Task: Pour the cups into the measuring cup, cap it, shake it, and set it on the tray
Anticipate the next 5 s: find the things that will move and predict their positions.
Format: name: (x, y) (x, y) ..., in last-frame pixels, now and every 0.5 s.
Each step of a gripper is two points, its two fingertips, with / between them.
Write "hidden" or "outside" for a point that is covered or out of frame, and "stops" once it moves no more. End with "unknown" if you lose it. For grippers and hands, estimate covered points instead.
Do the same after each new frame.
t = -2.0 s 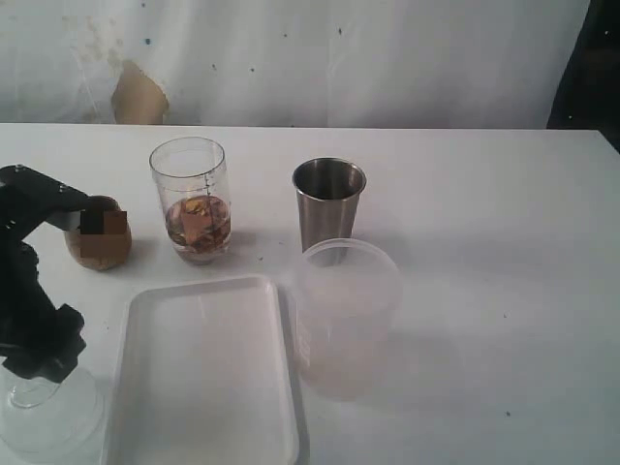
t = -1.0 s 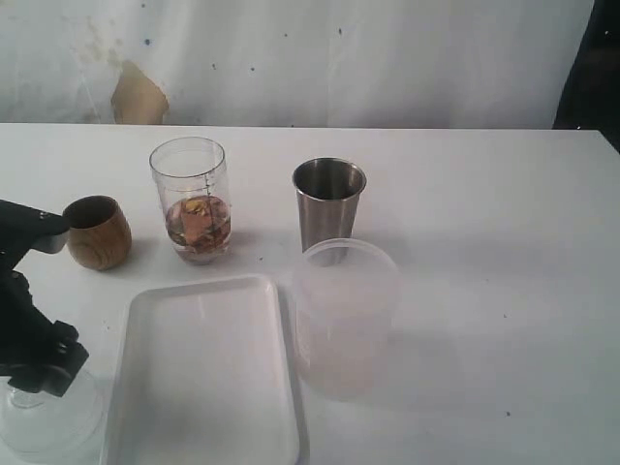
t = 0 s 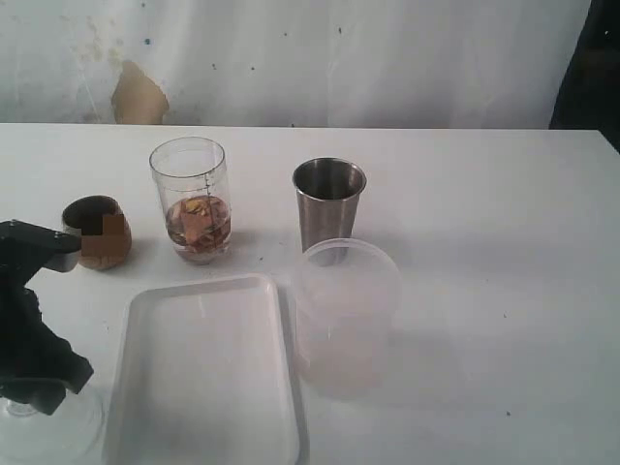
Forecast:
clear domed shaker lid: (48, 419) (97, 181) (167, 136) (164, 142) (164, 146) (169, 146) (173, 146) stops
robot's left gripper: (20, 385)/(64, 402) (54, 178)/(100, 192) (138, 94)/(178, 104) (141, 107)/(178, 118) (153, 102)/(188, 111) (170, 104)/(202, 111) (164, 106)/(196, 116) (163, 113)/(195, 123) (165, 132)/(197, 141) (161, 138)/(203, 151) (149, 132)/(203, 148)

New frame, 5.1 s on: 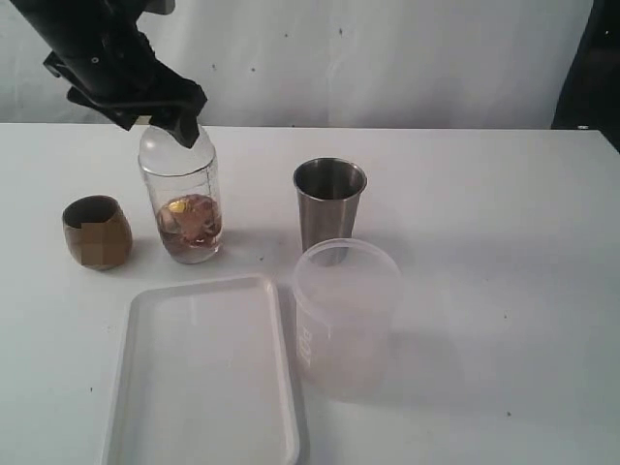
clear domed shaker lid: (176, 144) (176, 144) (176, 144) (182, 140) (187, 136) (184, 133) (134, 99) (88, 63) (102, 72) (98, 83) (115, 90)
clear measuring shaker cup with brown pieces: (184, 203) (184, 203) (184, 203) (189, 200) (193, 197) (189, 197) (148, 178) (107, 162) (120, 176) (113, 188) (115, 196)
robot's left gripper: (145, 123)/(200, 139) (121, 117)/(180, 136) (109, 202)/(168, 213) (156, 195)/(225, 213) (180, 174)/(245, 187) (184, 173)/(238, 180) (147, 136)/(209, 142) (98, 127)/(168, 136) (153, 147)/(214, 183) (127, 139)/(192, 160) (101, 144)/(169, 156)

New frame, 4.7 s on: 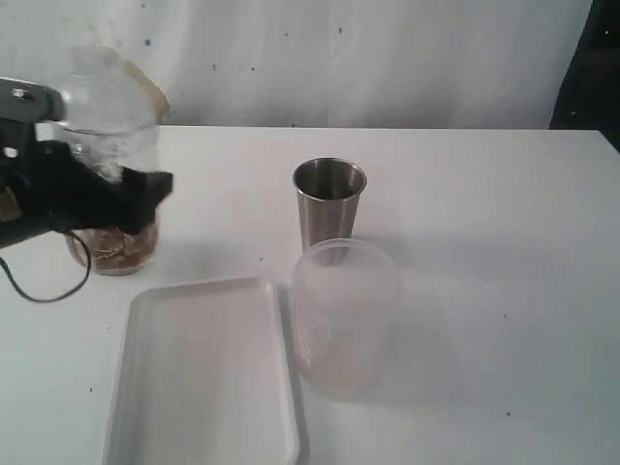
clear domed shaker lid: (105, 93) (122, 87) (179, 136) (235, 179) (269, 201) (281, 208) (288, 208) (286, 200) (285, 193) (286, 186) (287, 182)
clear measuring shaker cup with brown pieces: (111, 199) (118, 194) (102, 215) (124, 221) (170, 206) (168, 197) (167, 184) (165, 166) (164, 152) (166, 134) (168, 122)
robot's left gripper: (89, 160)/(157, 166) (114, 141)/(179, 175) (115, 153)/(172, 217) (156, 157)/(187, 245) (184, 161)/(198, 252) (211, 167)/(208, 256) (209, 147)/(200, 236) (214, 129)/(197, 217) (213, 118)/(189, 204) (218, 106)/(190, 191) (224, 94)/(189, 177)

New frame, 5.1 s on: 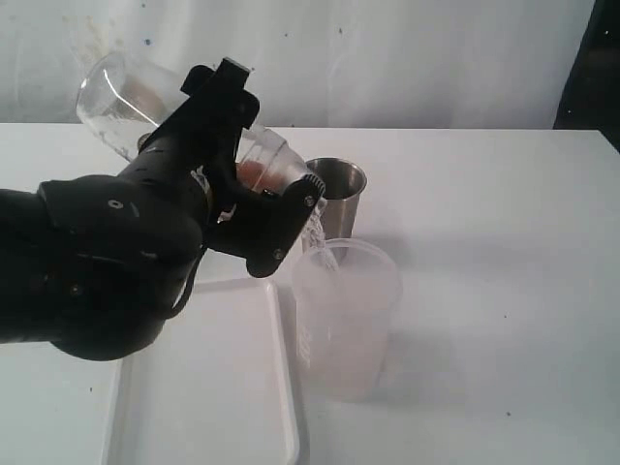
clear domed shaker lid: (287, 181) (288, 177) (297, 180) (304, 188) (308, 195) (311, 196) (312, 195) (313, 193) (309, 162) (285, 106) (179, 73)
clear measuring shaker cup with brown pieces: (169, 120) (173, 104) (189, 96) (201, 95) (214, 97) (219, 98) (218, 98) (217, 98) (189, 115) (181, 155) (159, 190)
robot's left gripper: (225, 94)/(188, 176) (232, 85)/(189, 164) (244, 72)/(197, 149) (270, 80)/(213, 151) (285, 88)/(220, 153) (286, 88)/(220, 152) (286, 88)/(220, 152) (286, 88)/(220, 152) (235, 57)/(210, 148) (198, 102)/(243, 196) (163, 128)/(231, 179)

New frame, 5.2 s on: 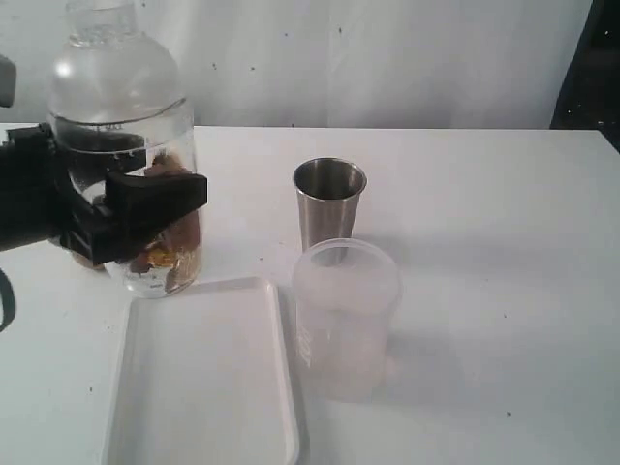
clear domed shaker lid: (118, 67) (135, 179) (156, 229) (181, 237) (189, 241) (184, 263) (184, 266) (174, 244) stops
clear measuring shaker cup with brown pieces: (139, 201) (152, 278) (169, 311) (189, 314) (196, 318) (193, 333) (193, 335) (183, 312) stops
robot's left gripper: (146, 140)/(199, 178) (167, 237)/(202, 309) (185, 251)/(222, 304) (208, 263)/(239, 314) (215, 270)/(242, 324) (214, 284)/(242, 350) (180, 302)/(215, 372) (115, 310)/(146, 331) (38, 285)/(38, 285) outside outside

